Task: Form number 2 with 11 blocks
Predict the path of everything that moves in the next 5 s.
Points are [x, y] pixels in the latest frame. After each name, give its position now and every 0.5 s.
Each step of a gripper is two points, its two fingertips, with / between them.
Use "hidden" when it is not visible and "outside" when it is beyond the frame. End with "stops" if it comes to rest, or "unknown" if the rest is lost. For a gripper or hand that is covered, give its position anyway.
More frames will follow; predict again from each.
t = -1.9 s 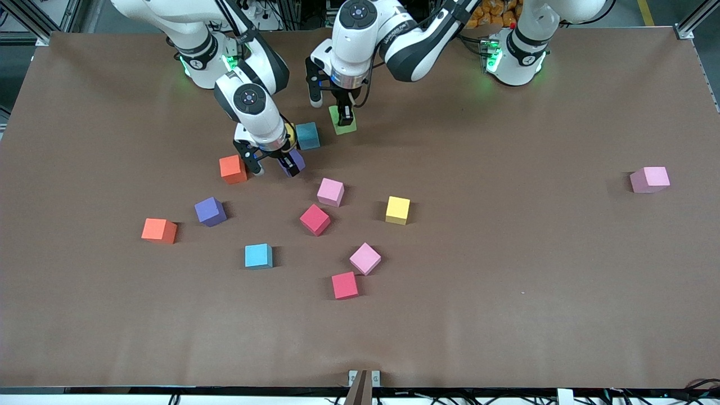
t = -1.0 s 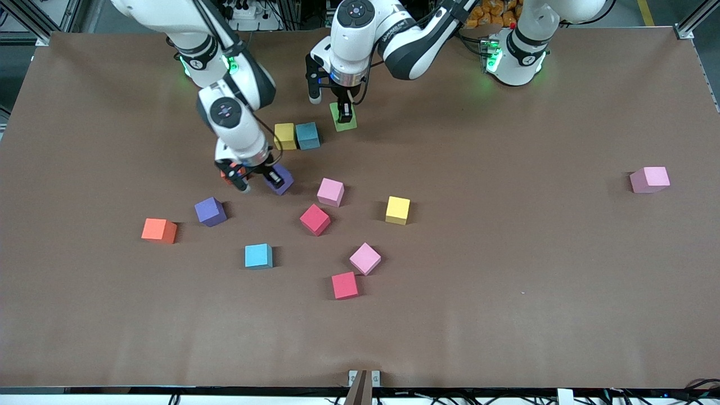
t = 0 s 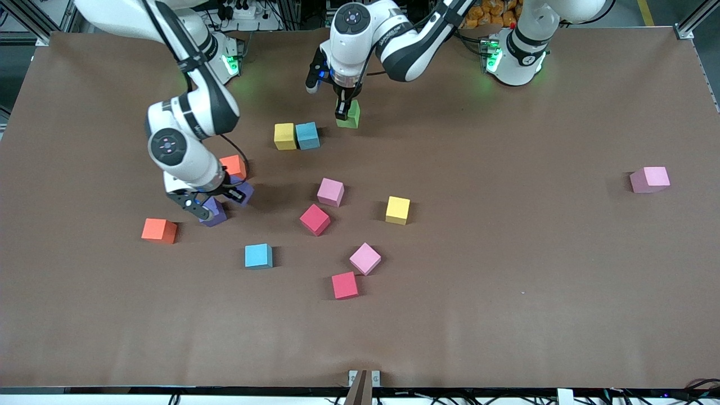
green block: [348, 114] [349, 119] [345, 122] [338, 125] [334, 130] [330, 132] [328, 132] stops
purple block: [238, 190] [222, 187] [206, 183] [192, 182] [180, 184] [173, 185] stops
robot's left gripper: [346, 103]/[342, 117] [350, 108]/[346, 122] [343, 112]/[339, 126] [335, 112]/[332, 126] [332, 121]/[330, 135] [328, 121]/[326, 135] [326, 123]/[324, 136] [322, 123]/[320, 137] stops
robot's right gripper: [225, 190]/[238, 198] [204, 189]/[219, 196] [191, 183]/[206, 189] [179, 185]/[195, 190] [170, 185]/[187, 190] [159, 186]/[175, 191] stops

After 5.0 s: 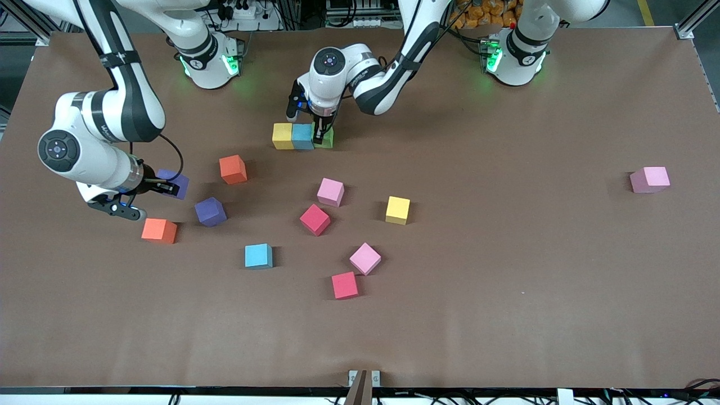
purple block: [172, 185] [172, 185] [174, 184] [202, 182] [271, 168] [312, 160] [323, 155] [325, 153] hidden hidden hidden
robot's left gripper: [320, 124]/[317, 140] [321, 121]/[317, 143] [320, 120]/[315, 145] [332, 110]/[329, 137] [374, 117]/[377, 149] [403, 132]/[406, 165] [391, 119]/[390, 151] stops
robot's right gripper: [159, 186]/[175, 191] [159, 186]/[175, 191] [159, 186]/[175, 191] [189, 186]/[206, 188] [264, 172]/[281, 171] [306, 164]/[322, 164] [312, 162]/[327, 161] [313, 162]/[328, 162] [317, 157]/[333, 156] stops

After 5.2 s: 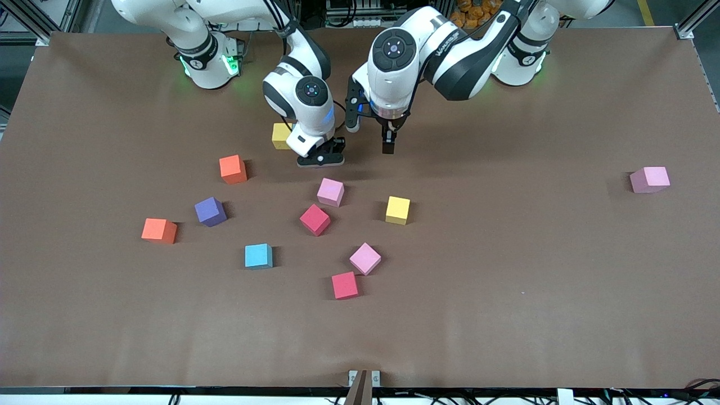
robot's left gripper: [389, 115]/[387, 147] [389, 115]/[387, 147] [389, 115]/[387, 147] [388, 114]/[387, 146] [389, 115]/[387, 147] [388, 115]/[387, 148] [395, 130]/[396, 163] [363, 152]/[375, 181] [353, 170]/[382, 184] [333, 190]/[364, 197] [321, 183]/[349, 190]
robot's right gripper: [315, 157]/[331, 156] [315, 157]/[330, 156] [311, 157]/[332, 156] [306, 156]/[334, 155] [303, 159]/[332, 158] [284, 173]/[314, 175] [232, 203]/[263, 204] [203, 211]/[234, 207] [199, 220]/[229, 212] [199, 218]/[228, 209] [193, 220]/[222, 210]

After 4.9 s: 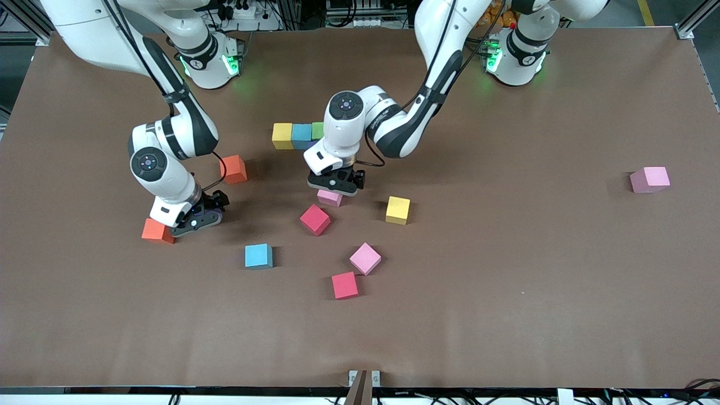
light pink block: [331, 192] [329, 194] [331, 194] [331, 194] [332, 194] [335, 186] [333, 182] [330, 179] [325, 177] stops
robot's left gripper: [320, 183]/[349, 190] [318, 186]/[346, 191] [313, 187]/[342, 193] [313, 189]/[342, 194] [317, 189]/[343, 193] [324, 184]/[341, 185] [326, 179]/[342, 179] [320, 178]/[337, 178] [314, 173]/[331, 173] [312, 176]/[329, 177] [312, 178]/[329, 179]

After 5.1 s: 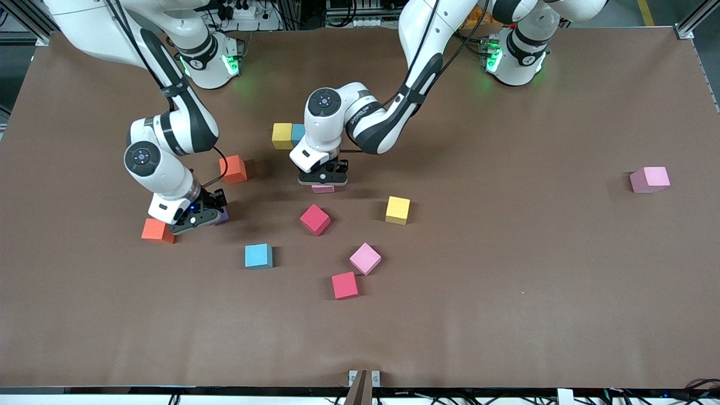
purple block: [215, 211] [221, 213] [229, 211] [234, 208] [238, 207] [249, 203] [259, 198] [271, 190] [281, 183] [285, 184] [287, 187]
robot's left gripper: [313, 179]/[329, 179] [312, 180]/[329, 181] [309, 178]/[326, 178] [307, 175]/[324, 175] [307, 175]/[329, 175] [306, 175]/[331, 175] [296, 173]/[324, 174] [287, 139]/[318, 145] [297, 122]/[327, 129] [302, 93]/[332, 104] [329, 86]/[360, 98]
robot's right gripper: [202, 217]/[220, 211] [209, 218]/[226, 214] [216, 213]/[232, 213] [222, 209]/[237, 213] [225, 207]/[239, 214] [236, 198]/[247, 208] [247, 190]/[254, 204] [264, 183]/[268, 198] [273, 175]/[276, 191] [277, 177]/[279, 192] [279, 179]/[281, 194]

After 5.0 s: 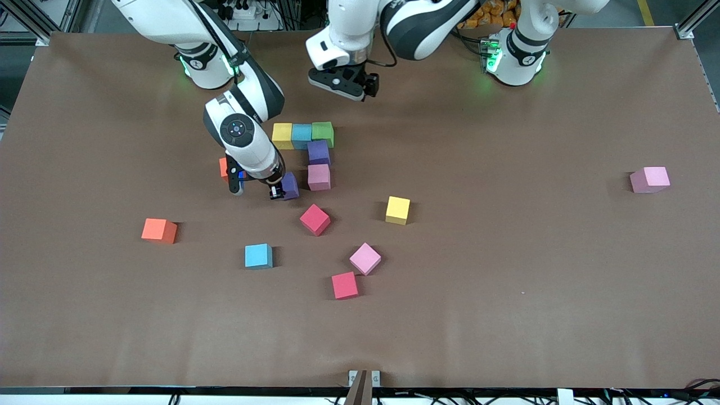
purple block: [287, 187] [292, 184] [296, 179] stops
robot's left gripper: [329, 86]/[360, 98] [351, 100]/[382, 114] [360, 95]/[387, 114] [365, 88]/[387, 110] [362, 79]/[382, 102] [362, 77]/[381, 101] [362, 77]/[381, 101] [361, 77]/[380, 101] [359, 81]/[379, 105] [353, 123]/[377, 145] [334, 173]/[361, 191]
robot's right gripper: [279, 179]/[281, 193] [284, 177]/[286, 192] [290, 173]/[293, 188] [293, 171]/[296, 186] [293, 171]/[296, 185] [291, 167]/[294, 187] [290, 163]/[294, 189] [287, 164]/[292, 191] [252, 184]/[262, 211] [202, 194]/[221, 217] [155, 202]/[184, 213]

